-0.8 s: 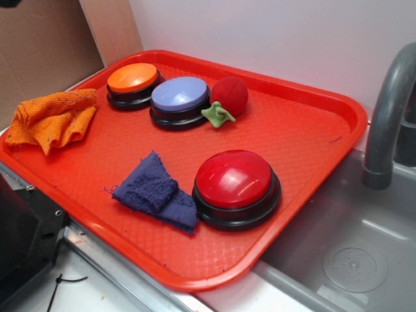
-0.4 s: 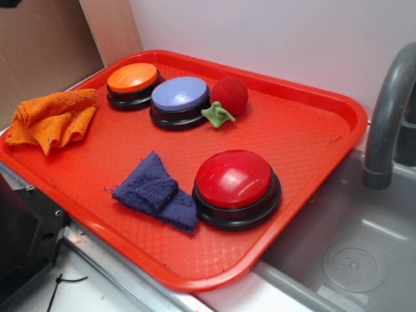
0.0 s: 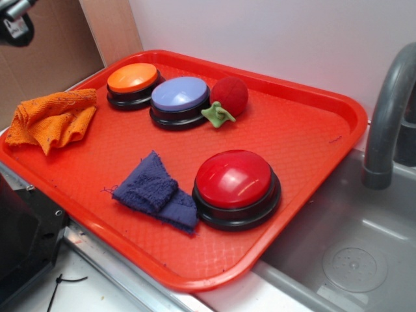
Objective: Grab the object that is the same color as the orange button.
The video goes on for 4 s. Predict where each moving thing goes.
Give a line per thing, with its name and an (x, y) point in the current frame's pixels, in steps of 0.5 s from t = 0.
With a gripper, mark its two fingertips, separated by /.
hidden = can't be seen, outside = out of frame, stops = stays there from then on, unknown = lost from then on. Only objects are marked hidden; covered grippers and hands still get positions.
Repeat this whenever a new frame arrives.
orange cloth: (52, 120) (52, 120) (52, 120) (52, 120) (53, 120) (56, 115) (69, 87) (82, 60) (90, 43)
robot's right gripper: outside/(22, 33) outside/(46, 74) (7, 110)/(57, 99) (30, 125)/(75, 114) (41, 126)/(70, 118) (48, 120)/(63, 116) (49, 98)/(62, 97) (80, 52)/(91, 54) (85, 23)/(95, 24)

